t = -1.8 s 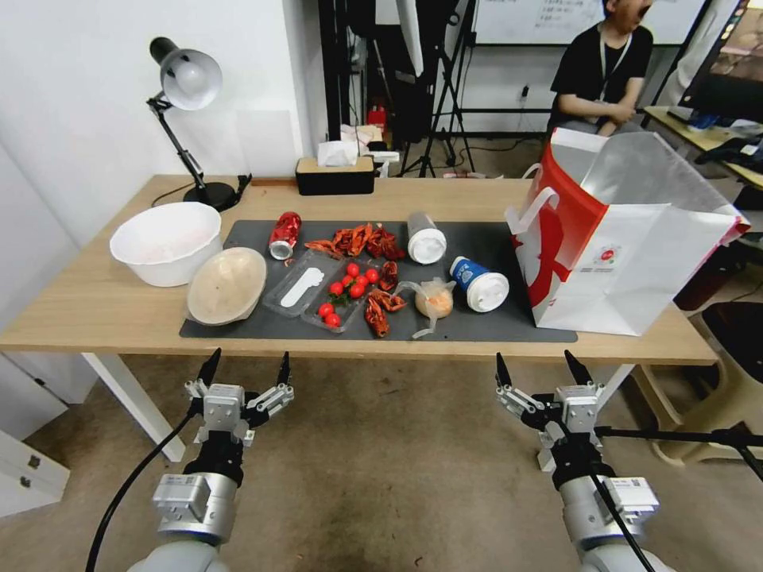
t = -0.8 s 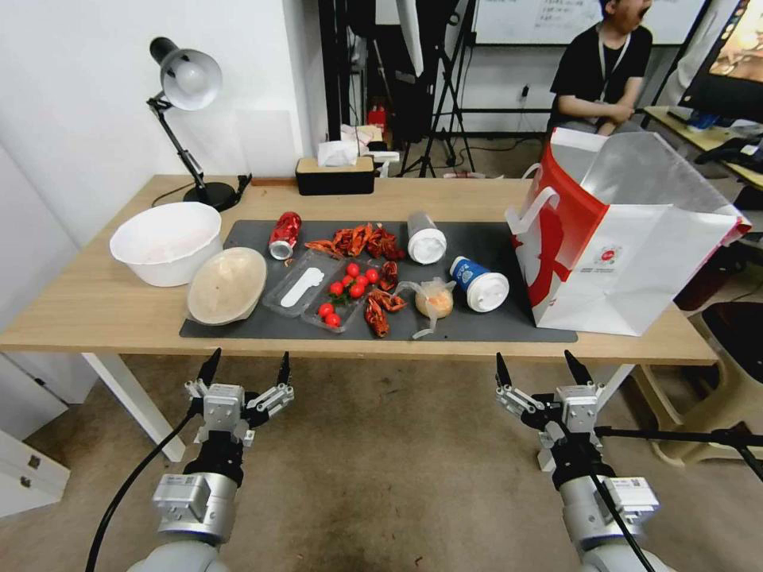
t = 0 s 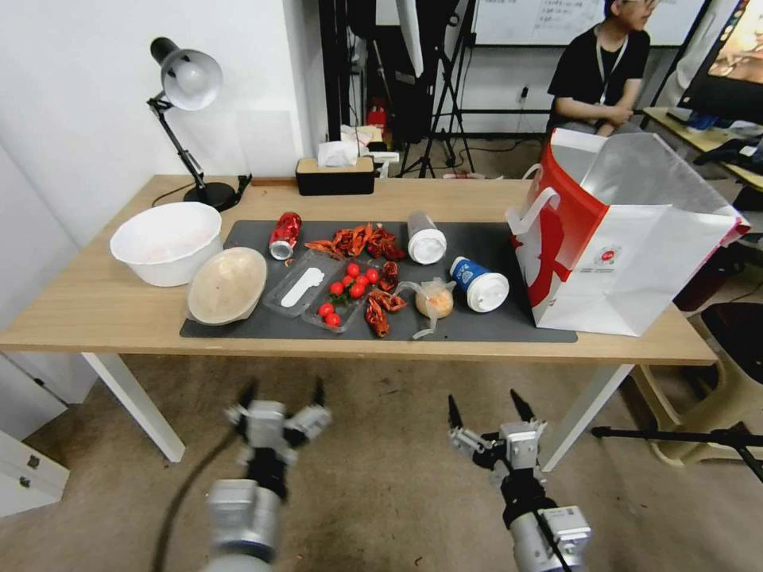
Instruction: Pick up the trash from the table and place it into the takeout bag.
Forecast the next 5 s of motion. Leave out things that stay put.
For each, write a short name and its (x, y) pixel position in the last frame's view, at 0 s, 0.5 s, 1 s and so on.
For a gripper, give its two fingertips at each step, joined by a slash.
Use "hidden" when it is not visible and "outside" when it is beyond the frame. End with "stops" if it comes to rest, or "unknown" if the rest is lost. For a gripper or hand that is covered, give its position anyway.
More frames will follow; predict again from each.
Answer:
blue paper cup with white lid: (479, 284) (479, 284) (479, 284) (479, 284) (479, 284) (479, 284) (479, 284) (476, 280) (491, 261) (578, 186) (651, 138)
robot's left gripper: (254, 376)/(315, 375) (274, 387)/(334, 384) (269, 382)/(330, 378) (264, 374)/(325, 371) (259, 373)/(321, 370) (262, 372)/(323, 369) (264, 372)/(324, 369) (263, 371)/(324, 369) (264, 369)/(325, 366) (261, 369)/(322, 366) (257, 370)/(318, 366)
robot's right gripper: (513, 389)/(454, 395) (512, 387)/(452, 392) (517, 378)/(456, 383) (530, 344)/(468, 350) (504, 285)/(451, 298) (514, 265)/(466, 273) (515, 275)/(468, 281) (508, 283)/(467, 287) (499, 260)/(468, 265) (586, 154)/(541, 157) (690, 143)/(642, 136)

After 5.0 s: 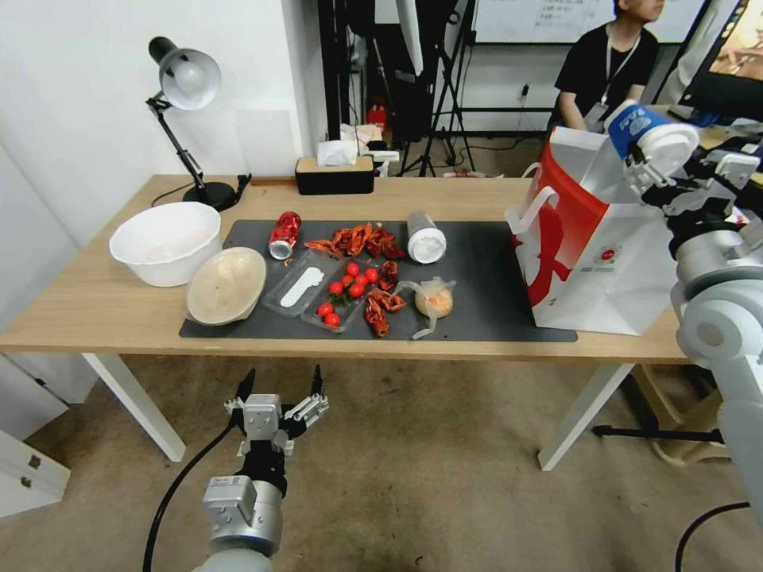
bun in clear plastic bag: (433, 302) (433, 302) (433, 302) (433, 302) (433, 302) (433, 302) (433, 302) (433, 301) (431, 300) (432, 298) (483, 227)
robot's right gripper: (690, 143)/(642, 136) (700, 154)/(630, 144) (645, 154)/(578, 150) (599, 268)/(532, 272) (577, 353)/(519, 356) (541, 353)/(487, 359) (487, 281)/(437, 290) (477, 279)/(428, 285) (455, 286)/(411, 293) (442, 292)/(420, 294) (465, 252)/(460, 253)

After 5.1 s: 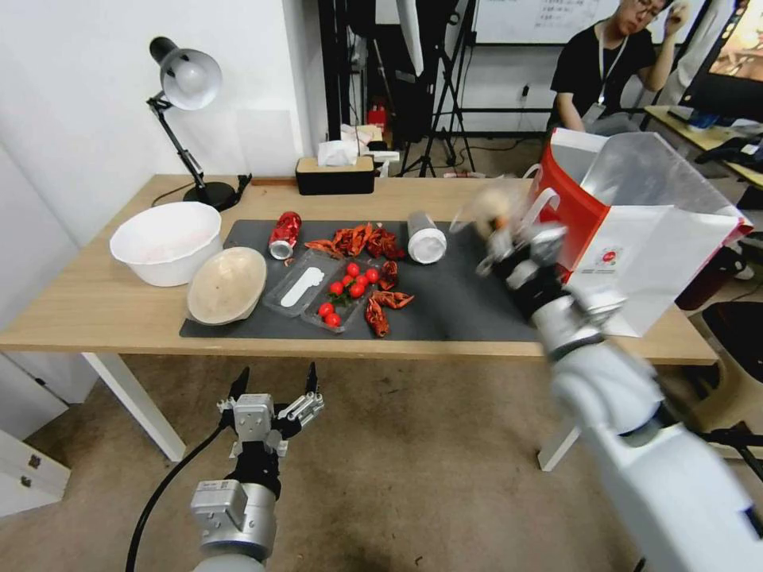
bun in clear plastic bag: (495, 210) (649, 123) (647, 161) hidden hidden hidden hidden hidden hidden hidden hidden
robot's right gripper: (486, 219)/(481, 219) (652, 115)/(645, 116) (664, 158)/(629, 159) (680, 159)/(610, 161) (687, 123)/(607, 127) (673, 138)/(593, 141) (641, 305)/(569, 300) (525, 297)/(471, 298) (482, 261)/(431, 264) (479, 249)/(429, 253) (473, 244)/(425, 249)

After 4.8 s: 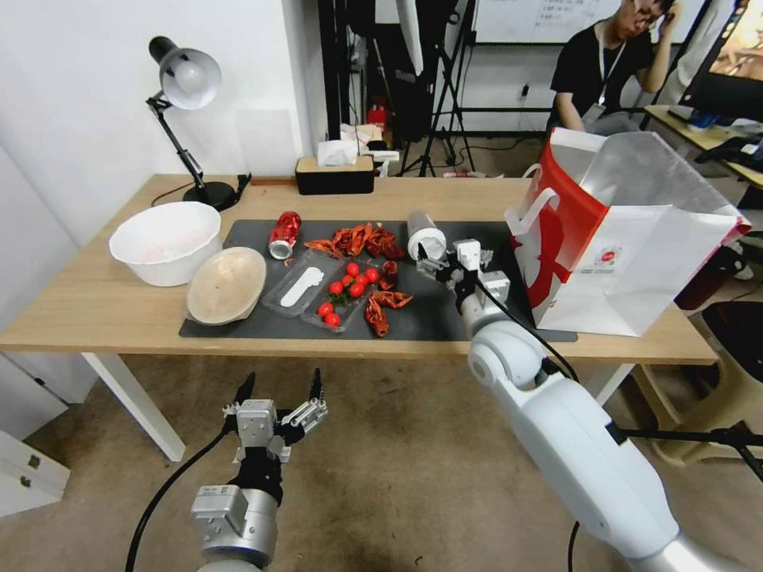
grey paper cup with white lid: (424, 238) (424, 238) (424, 238) (424, 238) (424, 237) (426, 236) (434, 220) (444, 200) (510, 112) (627, 123) hidden
robot's right gripper: (477, 247)/(428, 252) (466, 233)/(419, 239) (459, 217)/(414, 226) (452, 219)/(411, 230) (449, 226)/(408, 236) (448, 229)/(409, 237) (444, 231)/(419, 236) (456, 199)/(428, 204) (521, 121)/(484, 128) (647, 125)/(601, 128) (672, 142)/(599, 143)

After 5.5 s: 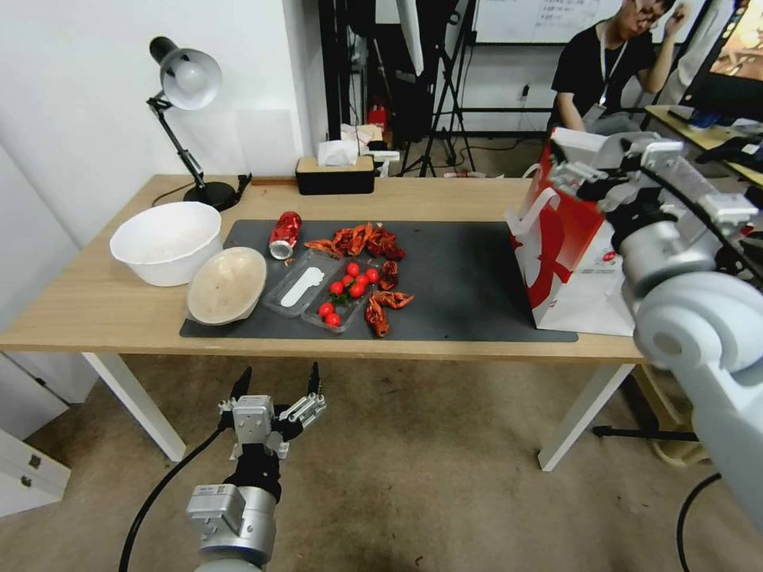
beige oval paper bowl: (227, 286) (227, 286) (227, 286) (227, 286) (227, 286) (227, 286) (228, 285) (245, 279) (273, 240) (321, 185) (427, 152)
robot's left gripper: (253, 369)/(316, 365) (249, 367)/(313, 362) (246, 358)/(308, 352) (229, 331)/(290, 322) (184, 304)/(233, 285) (178, 325)/(217, 292) (214, 321)/(236, 291) (224, 313)/(232, 303) (242, 259)/(242, 259) (263, 226)/(264, 226) (316, 160)/(316, 160)
robot's right gripper: (639, 135)/(568, 134) (570, 222)/(507, 231) (567, 350)/(512, 350) (563, 368)/(509, 367) (564, 364)/(508, 364) (565, 370)/(509, 370) (566, 373)/(510, 374) (565, 374)/(509, 375) (567, 366)/(509, 367) (559, 360)/(501, 363) (558, 364)/(499, 366)

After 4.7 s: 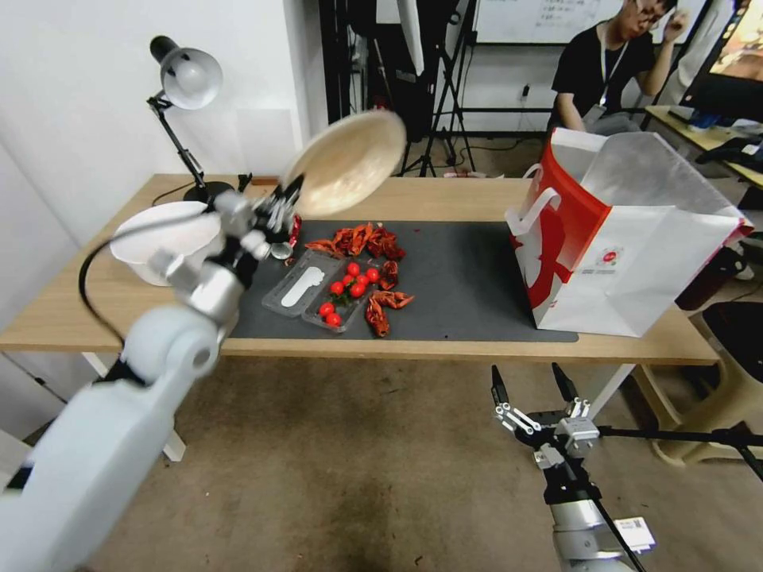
beige oval paper bowl: (345, 164) (482, 144) (620, 123) hidden hidden hidden hidden hidden hidden hidden hidden
robot's left gripper: (268, 219)/(268, 219) (402, 121)/(402, 122) (570, 117)/(570, 117) (573, 127)/(578, 134) (509, 110)/(548, 146) (391, 172)/(442, 207) (268, 260)/(324, 281) (229, 307)/(289, 318) (232, 272)/(287, 275) (245, 219)/(294, 220) (265, 207)/(309, 208)
robot's right gripper: (556, 359)/(498, 362) (567, 368)/(507, 369) (577, 378)/(514, 376) (578, 378)/(516, 377) (571, 378)/(510, 378) (570, 380)/(508, 380) (569, 376)/(507, 376) (567, 369)/(504, 371) (564, 368)/(502, 371) (557, 362)/(496, 366) (557, 367)/(496, 370)

